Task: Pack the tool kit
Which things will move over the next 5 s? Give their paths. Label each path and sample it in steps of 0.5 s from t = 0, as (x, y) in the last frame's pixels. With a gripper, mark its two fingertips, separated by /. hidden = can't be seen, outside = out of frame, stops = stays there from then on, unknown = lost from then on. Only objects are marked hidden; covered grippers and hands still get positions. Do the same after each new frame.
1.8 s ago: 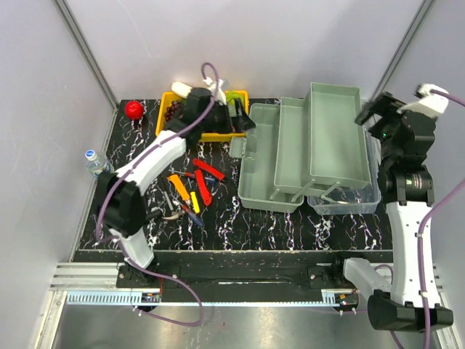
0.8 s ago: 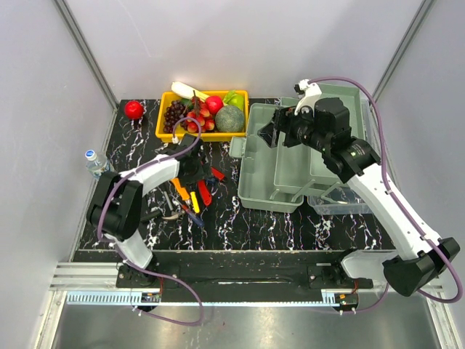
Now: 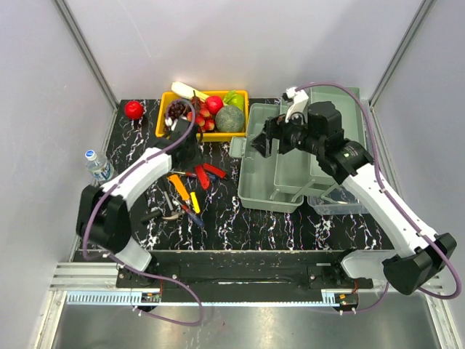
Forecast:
red utility knife: (199, 174) (216, 152) (228, 142) (255, 131) (306, 118) (327, 137) (332, 142) (338, 145) stops
orange utility knife: (179, 188) (179, 188) (179, 188) (179, 188) (179, 188) (179, 188) (179, 188) (179, 188) (179, 188) (179, 188) (187, 149)
robot's left gripper: (194, 165)/(202, 162) (211, 133)/(218, 129) (225, 134)/(232, 130) (209, 129)/(231, 120) (198, 124)/(220, 116) (185, 147)/(207, 137) (184, 167)/(206, 158) (165, 185)/(183, 176) (170, 186)/(183, 180) (174, 183)/(178, 180) (179, 139)/(185, 136)
robot's right gripper: (250, 144)/(270, 135) (228, 157)/(244, 144) (228, 149)/(234, 146) (248, 135)/(251, 134) (318, 122)/(322, 123) (324, 141)/(331, 143) (322, 140)/(346, 146) (334, 123)/(360, 133) (331, 122)/(357, 131) (328, 117)/(354, 125) (268, 127)/(287, 122)

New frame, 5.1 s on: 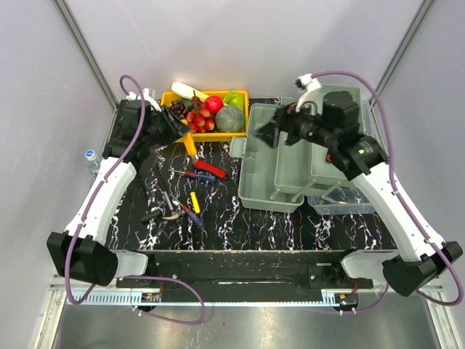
orange utility knife: (189, 142) (209, 129) (226, 120) (242, 116) hidden hidden (322, 137) stops
robot's left gripper: (184, 131)/(189, 128) (215, 115)/(218, 113) (222, 115)/(226, 114) (205, 124)/(225, 119) (194, 122)/(215, 118) (196, 132)/(218, 125) (195, 135)/(217, 127) (192, 148)/(213, 137) (193, 164)/(207, 152) (194, 167)/(207, 156) (197, 166)/(204, 161)
robot's right gripper: (254, 133)/(272, 125) (216, 143)/(231, 134) (222, 137)/(224, 136) (237, 132)/(239, 132) (308, 111)/(310, 111) (325, 126)/(327, 127) (319, 135)/(333, 140) (319, 122)/(335, 128) (320, 117)/(336, 124) stops

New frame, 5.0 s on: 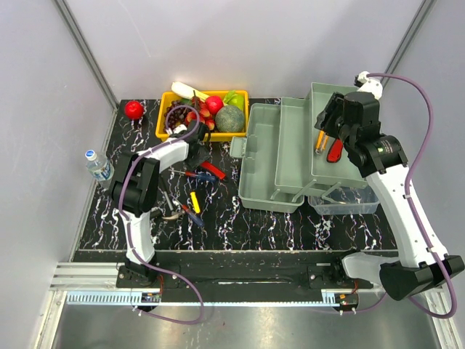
red and black utility knife: (211, 169) (213, 164) (216, 146) (224, 134) (227, 135) (230, 135) (285, 117) hidden hidden (351, 155) (355, 156)
robot's left gripper: (197, 166)/(204, 160) (199, 164)/(207, 159) (195, 132)/(204, 126) (212, 118)/(221, 116) (217, 119)/(226, 117) (211, 117)/(231, 115) (202, 116)/(224, 113) (197, 123)/(219, 118) (198, 126)/(220, 120) (202, 127)/(223, 121) (198, 126)/(219, 119)
robot's right gripper: (320, 116)/(336, 122) (301, 116)/(323, 116) (251, 142)/(268, 132) (227, 145)/(238, 139) (230, 141)/(233, 140) (235, 140)/(235, 139) (273, 124)/(274, 124) (337, 126)/(337, 126) (355, 141)/(356, 141) (356, 155)/(357, 155) (347, 148)/(365, 153)

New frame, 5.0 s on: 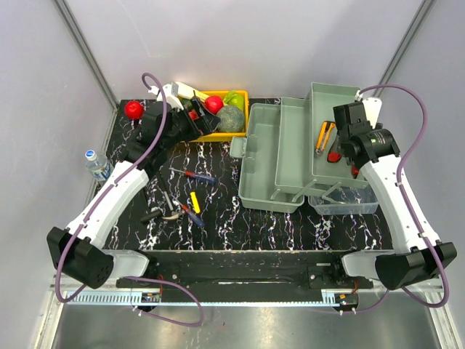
yellow screwdriver: (193, 198) (193, 198) (193, 198) (193, 198) (199, 174) (221, 124) (243, 119) (269, 120) hidden hidden (291, 154)
robot's left gripper: (198, 126)/(219, 119) (187, 137)/(208, 126) (183, 187)/(198, 178) (189, 191)/(196, 188) (194, 166)/(194, 166) (221, 107)/(221, 107) (233, 104)/(234, 104) (197, 122)/(217, 112) (188, 135)/(209, 124) (188, 138)/(209, 127) (188, 140)/(209, 130)
robot's right gripper: (346, 147)/(365, 152) (329, 133)/(350, 138) (271, 135)/(285, 133) (271, 132)/(288, 130) (267, 134)/(287, 130) (235, 147)/(251, 137) (233, 134)/(236, 133) (257, 130)/(259, 130) (289, 151)/(291, 151) (291, 157)/(294, 158) (288, 157)/(300, 158)

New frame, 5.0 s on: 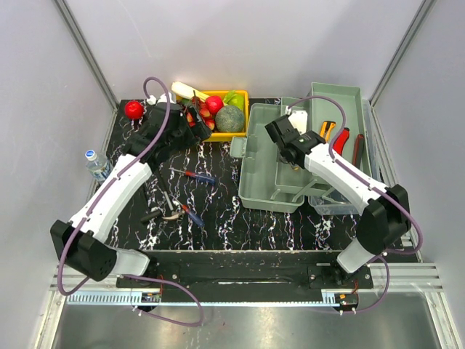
blue and red screwdriver: (195, 175) (195, 175) (195, 175) (201, 164) (208, 152) (228, 125) (236, 121) (239, 121) hidden hidden hidden
robot's left gripper: (188, 141)/(209, 131) (183, 172)/(201, 158) (181, 176)/(195, 164) (186, 174)/(189, 172) (194, 153)/(195, 152) (227, 112)/(228, 111) (236, 110)/(237, 110) (219, 114)/(236, 111) (187, 132)/(210, 123) (186, 135)/(209, 125) (186, 136)/(208, 126)
robot's right gripper: (287, 156)/(300, 158) (271, 128)/(287, 128) (267, 134)/(282, 133) (264, 133)/(278, 130) (247, 143)/(264, 136) (233, 150)/(249, 141) (230, 145)/(239, 142) (241, 139)/(244, 138) (291, 147)/(295, 148) stops

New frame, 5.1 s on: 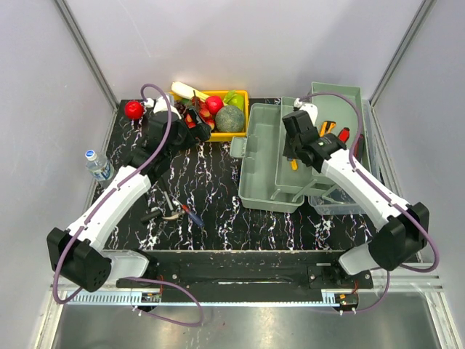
blue and red screwdriver: (189, 212) (189, 212) (189, 212) (189, 212) (189, 211) (190, 205) (197, 180) (214, 134) (226, 126) (236, 123) (281, 124)
robot's left gripper: (186, 136)/(209, 127) (185, 136)/(207, 127) (179, 143)/(201, 131) (169, 188)/(185, 177) (176, 201)/(182, 196) (180, 199)/(180, 199) (185, 159)/(185, 159) (211, 109)/(211, 109) (222, 105)/(222, 105) (207, 117)/(222, 112) (179, 153)/(197, 139)
robot's right gripper: (289, 150)/(294, 150) (288, 159)/(292, 160) (281, 156)/(300, 158) (268, 133)/(287, 135) (266, 138)/(284, 139) (266, 138)/(285, 139) (249, 144)/(271, 141) (228, 156)/(242, 148) (225, 152)/(230, 148) (231, 144)/(233, 144) (285, 143)/(288, 144)

